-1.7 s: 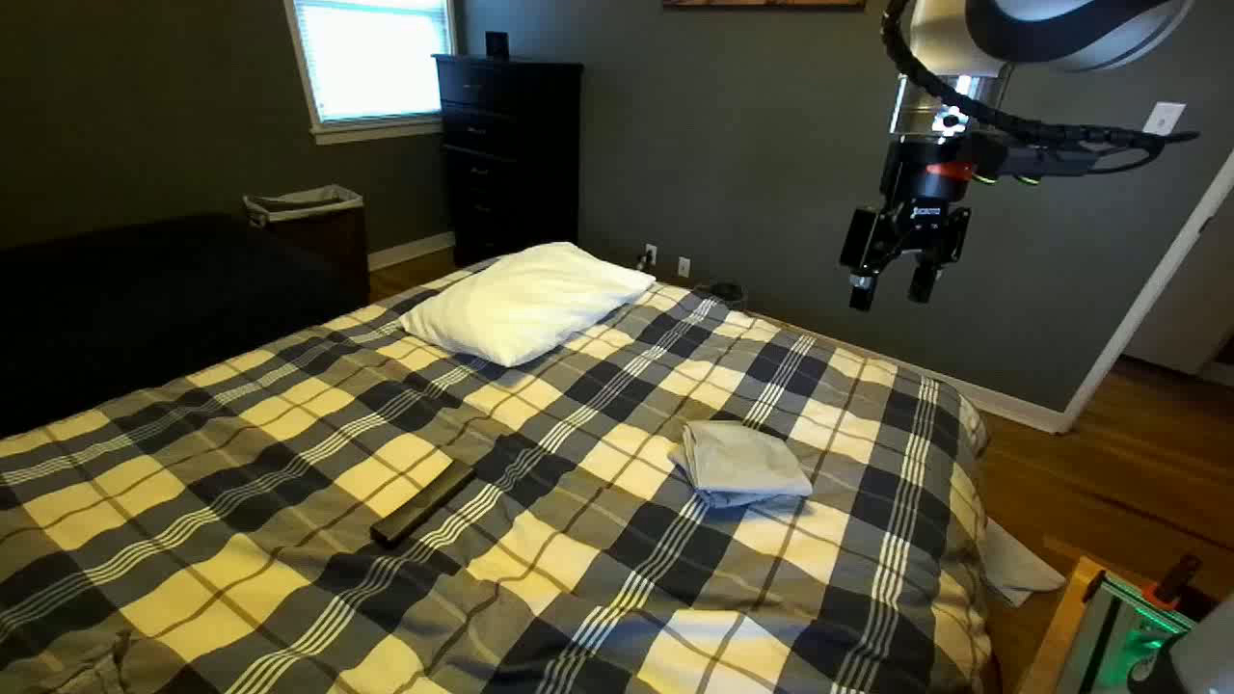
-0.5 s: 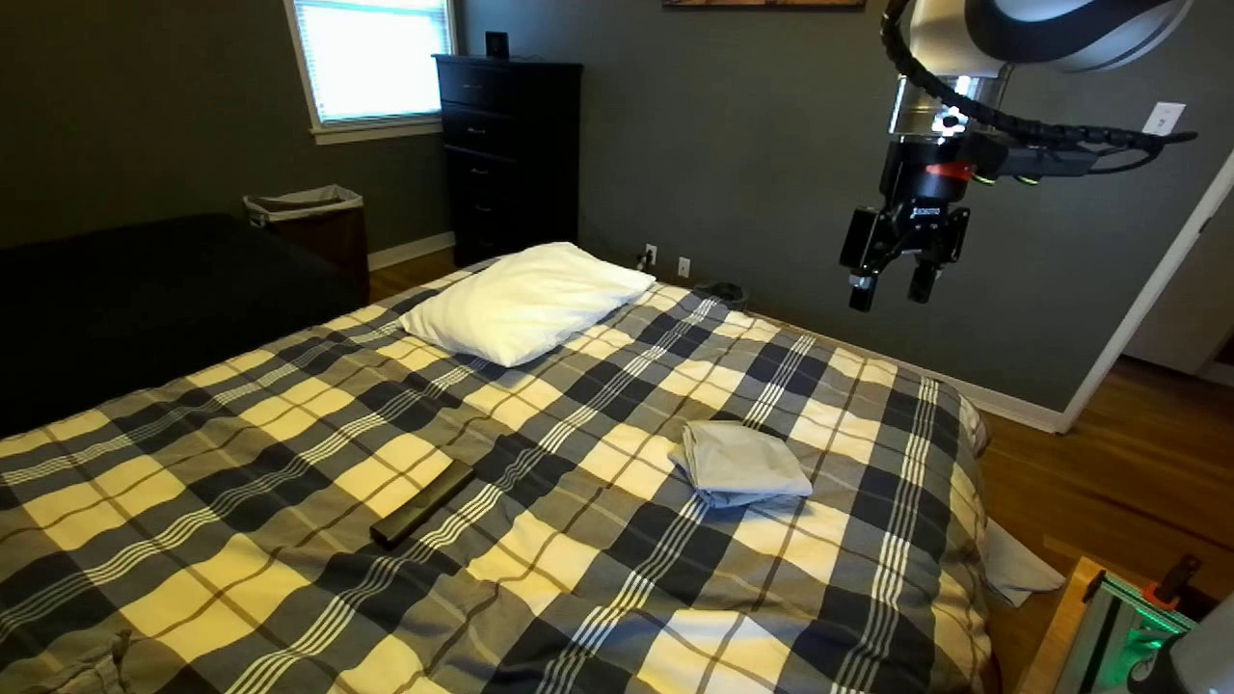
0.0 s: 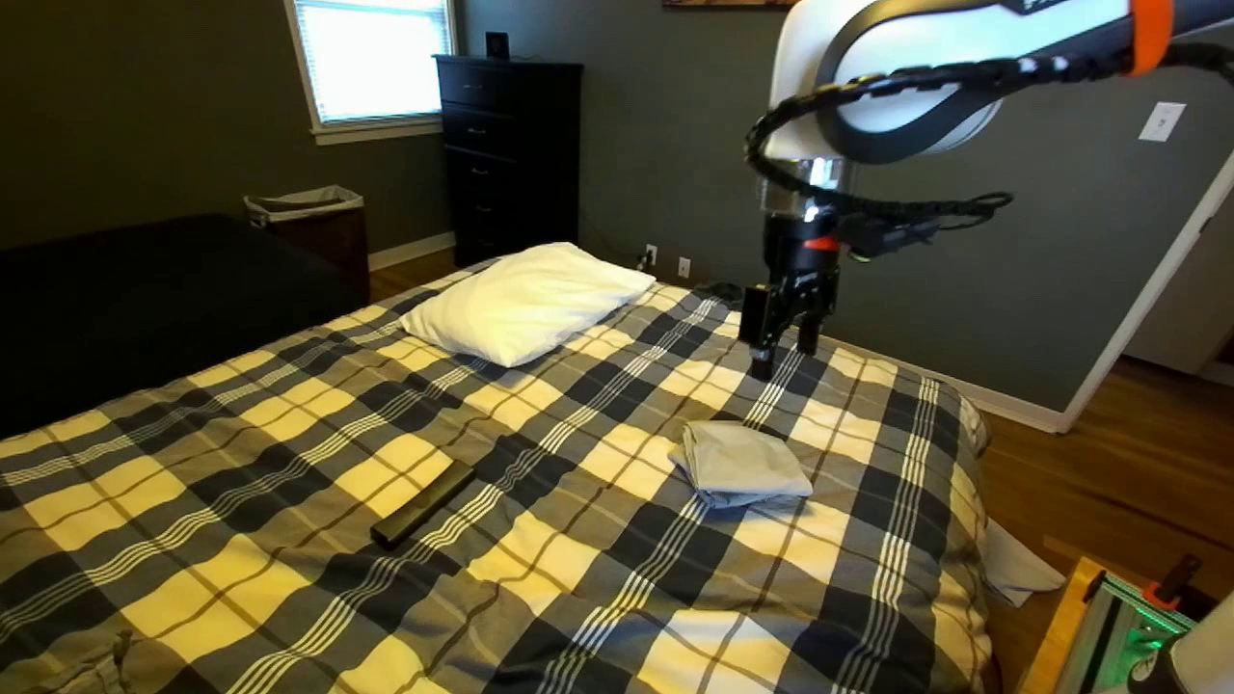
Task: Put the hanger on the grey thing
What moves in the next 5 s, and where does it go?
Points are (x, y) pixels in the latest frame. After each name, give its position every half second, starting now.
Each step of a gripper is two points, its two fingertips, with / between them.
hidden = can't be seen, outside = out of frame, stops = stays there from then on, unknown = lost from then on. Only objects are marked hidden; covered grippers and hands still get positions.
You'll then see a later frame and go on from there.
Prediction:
white plastic hanger: hidden hidden hidden hidden hidden hidden hidden hidden hidden (239, 675) (303, 650)
gripper: (806, 352)/(766, 375) (706, 449)/(676, 497) (675, 470)/(655, 521) (585, 614)/(581, 685) (544, 656)/outside (506, 674)/outside outside outside outside (378, 678)/(382, 684) (414, 636)/(417, 642)

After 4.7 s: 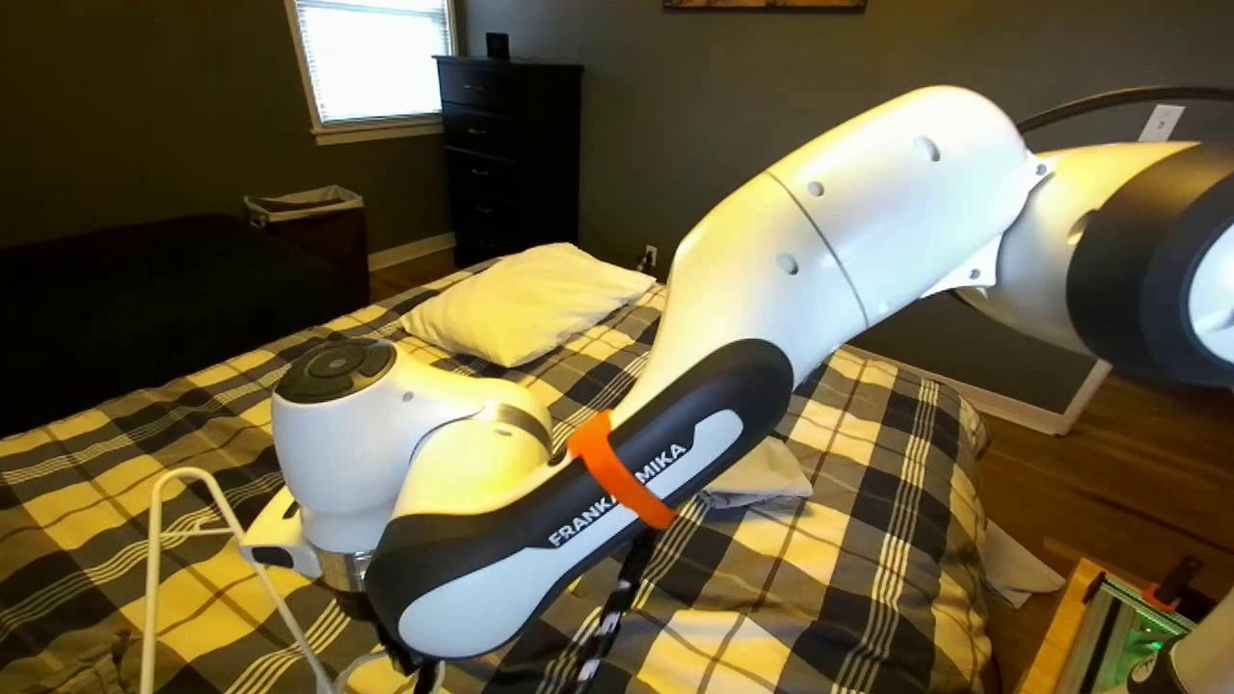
white plastic hanger: (239, 675) (335, 638) (430, 601) (508, 551) (573, 494) (644, 462) (696, 418) (738, 420) (741, 424) (723, 431) (703, 445)
gripper: (399, 646)/(402, 652) (443, 629)/(445, 635) (569, 614)/(570, 620) (598, 598)/(598, 604) (676, 555)/(674, 558) (713, 538)/(711, 541) (745, 501)/(743, 501) (790, 493)/(787, 492) (783, 498)/(780, 496) (757, 492)/(754, 489) (725, 498)/(720, 493)

